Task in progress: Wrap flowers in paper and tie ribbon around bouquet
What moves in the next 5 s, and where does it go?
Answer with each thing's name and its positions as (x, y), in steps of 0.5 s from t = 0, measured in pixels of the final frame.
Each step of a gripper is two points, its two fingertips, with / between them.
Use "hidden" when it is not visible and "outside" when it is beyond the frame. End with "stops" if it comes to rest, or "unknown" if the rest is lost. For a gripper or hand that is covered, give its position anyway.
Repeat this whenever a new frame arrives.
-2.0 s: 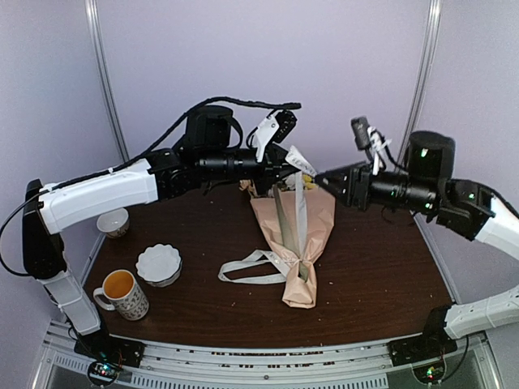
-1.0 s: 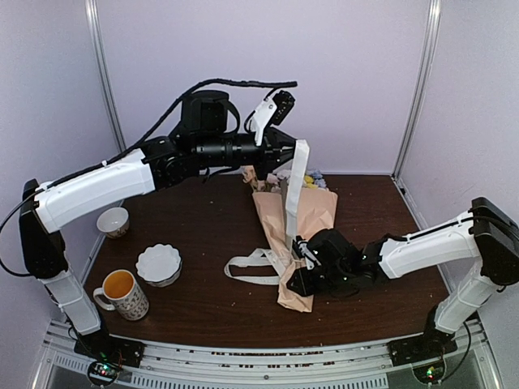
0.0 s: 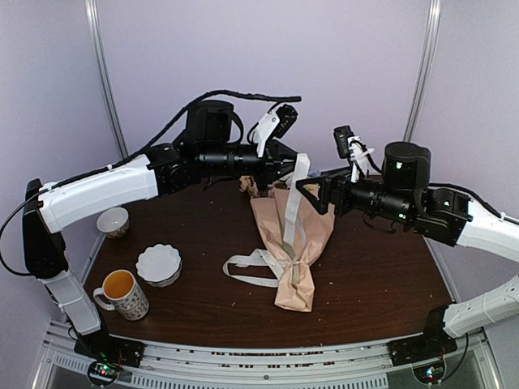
white printed ribbon: (280, 237) (280, 238) (282, 247) (281, 249) (281, 252) (285, 257) (279, 269) (301, 267) (308, 266) stops
robot's left gripper: (307, 162)/(307, 162) (307, 163)/(307, 163) (263, 195)/(276, 220) (222, 256)/(237, 271) (219, 259)/(219, 259) (200, 259)/(200, 259) (203, 264)/(203, 264) (240, 230)/(240, 230) (259, 231)/(259, 231) (259, 227)/(259, 227) (261, 225)/(261, 225)
robot's right gripper: (297, 185)/(320, 177) (297, 191)/(298, 190) (314, 187)/(315, 187) (315, 188)/(315, 188) (331, 196)/(331, 195) (388, 247)/(388, 248) (392, 265)/(392, 265) (384, 237)/(397, 243) (278, 244)/(292, 234) (262, 248)/(272, 237) (264, 238)/(266, 236)

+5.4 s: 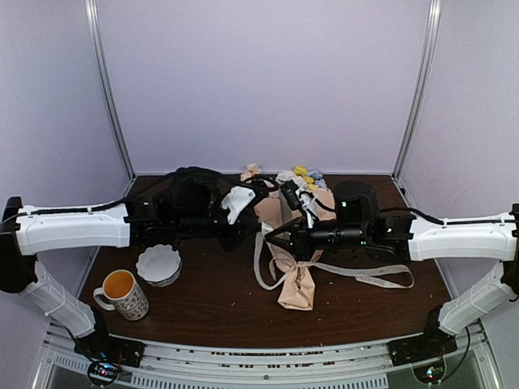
white printed ribbon: (312, 267) (318, 267) (321, 267) (315, 262) (303, 255) (316, 268) stops
robot's left gripper: (258, 220)/(262, 227) (250, 244)/(259, 262) (272, 258)/(278, 270) (254, 251)/(254, 251) (238, 207)/(238, 207) (247, 258)/(253, 275) (273, 226)/(277, 260) (290, 232)/(289, 250) (292, 238)/(292, 252) (294, 246)/(294, 246) (289, 248)/(289, 248)
robot's right gripper: (266, 238)/(266, 238) (273, 236)/(274, 236) (276, 232)/(276, 232) (284, 233)/(285, 233) (291, 233)/(291, 233) (290, 233)/(291, 233) (291, 238)/(291, 238) (290, 243)/(290, 243) (289, 244)/(289, 244) (290, 244)/(290, 243) (363, 227)/(382, 229)

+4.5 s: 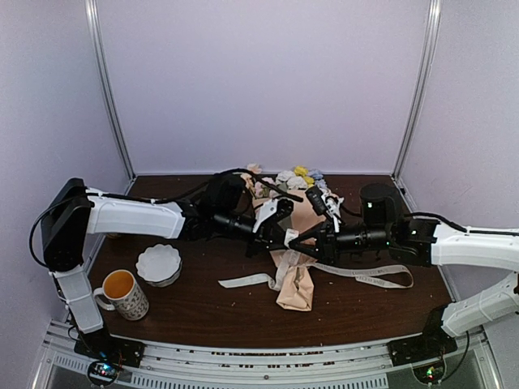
white printed ribbon: (315, 270) (315, 270) (315, 270) (315, 270) (312, 268) (298, 253) (268, 250) (258, 271) stops
robot's left gripper: (294, 246)/(294, 246) (289, 249)/(289, 249) (290, 252)/(290, 252) (290, 251)/(290, 251) (290, 250)/(290, 250) (292, 251)/(292, 251) (287, 256)/(287, 256) (288, 257)/(288, 257) (289, 258)/(289, 258) (289, 258)/(289, 258) (286, 252)/(288, 264)
robot's right gripper: (290, 245)/(291, 242) (368, 229)/(388, 232) (413, 264)/(429, 279) (411, 277)/(422, 291) (409, 276)/(410, 276) (353, 177)/(353, 177) (236, 182)/(246, 183) (271, 182)/(287, 183) (297, 240)/(302, 233) (288, 249)/(290, 242) (288, 247)/(288, 247)

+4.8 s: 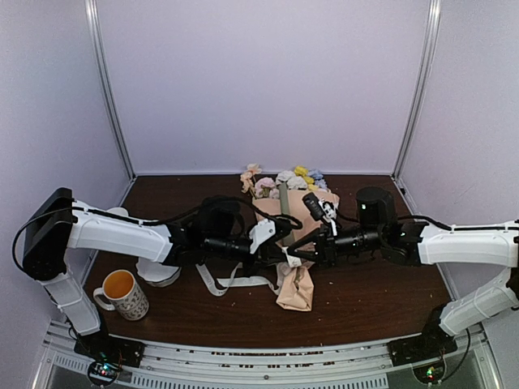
white printed ribbon: (257, 276) (255, 272) (255, 271) (255, 271) (253, 270) (265, 273) (284, 278) (296, 283) (301, 285) stops
robot's left gripper: (288, 258)/(288, 258) (266, 236)/(276, 261) (222, 254)/(237, 270) (236, 265)/(242, 272) (236, 269)/(236, 269) (242, 272)/(242, 272) (324, 287)/(324, 287) (361, 301)/(361, 301) (345, 276)/(341, 305) (276, 230)/(284, 250) (290, 237)/(298, 255)
robot's right gripper: (288, 251)/(288, 251) (288, 242)/(289, 242) (289, 243)/(289, 243) (288, 244)/(288, 244) (288, 244)/(288, 244) (287, 232)/(287, 232) (289, 222)/(289, 222) (292, 227)/(292, 227) (292, 228)/(292, 228) (288, 229)/(288, 229) (285, 229)/(285, 229)

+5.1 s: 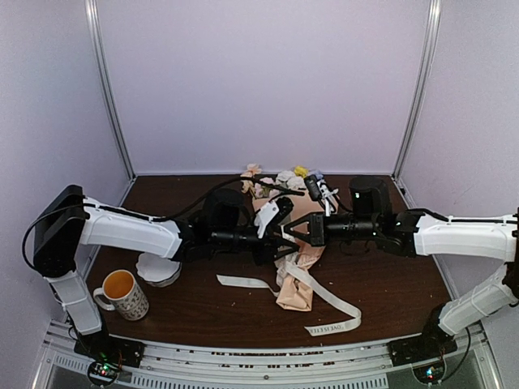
robot's left gripper: (294, 239)/(298, 247) (295, 245)/(295, 245) (293, 246)/(293, 246) (289, 247)/(289, 247) (286, 254)/(286, 254) stops
robot's right gripper: (285, 229)/(285, 229) (299, 231)/(307, 230) (305, 258)/(316, 254) (309, 255)/(309, 255) (300, 268)/(302, 267) (306, 240)/(315, 236) (302, 259)/(306, 257) (294, 260)/(296, 259) (294, 267)/(296, 265) (288, 270)/(290, 268) (289, 277)/(293, 273)

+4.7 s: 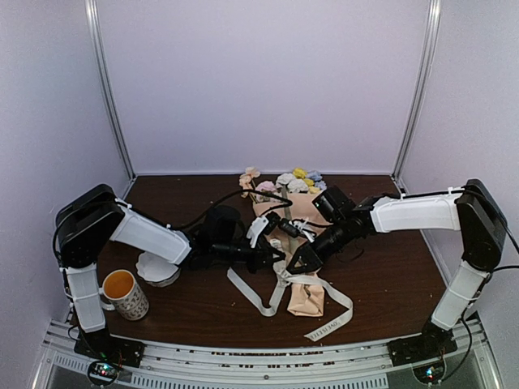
robot's left gripper: (284, 256)/(284, 256) (284, 255)/(284, 255) (283, 254)/(283, 254) (282, 254)/(282, 254) (282, 255)/(282, 255) (281, 257)/(281, 257) (281, 258)/(281, 258) (281, 258)/(281, 258) (281, 258)/(281, 258) (280, 260)/(280, 260) (275, 264)/(275, 264)
robot's right gripper: (287, 273)/(290, 270) (288, 276)/(292, 272) (288, 272)/(288, 272) (296, 258)/(296, 258) (310, 240)/(310, 240) (333, 249)/(333, 249) (297, 243)/(310, 242) (298, 253)/(305, 252) (303, 251)/(304, 251) (314, 251)/(314, 251) (347, 273)/(347, 273)

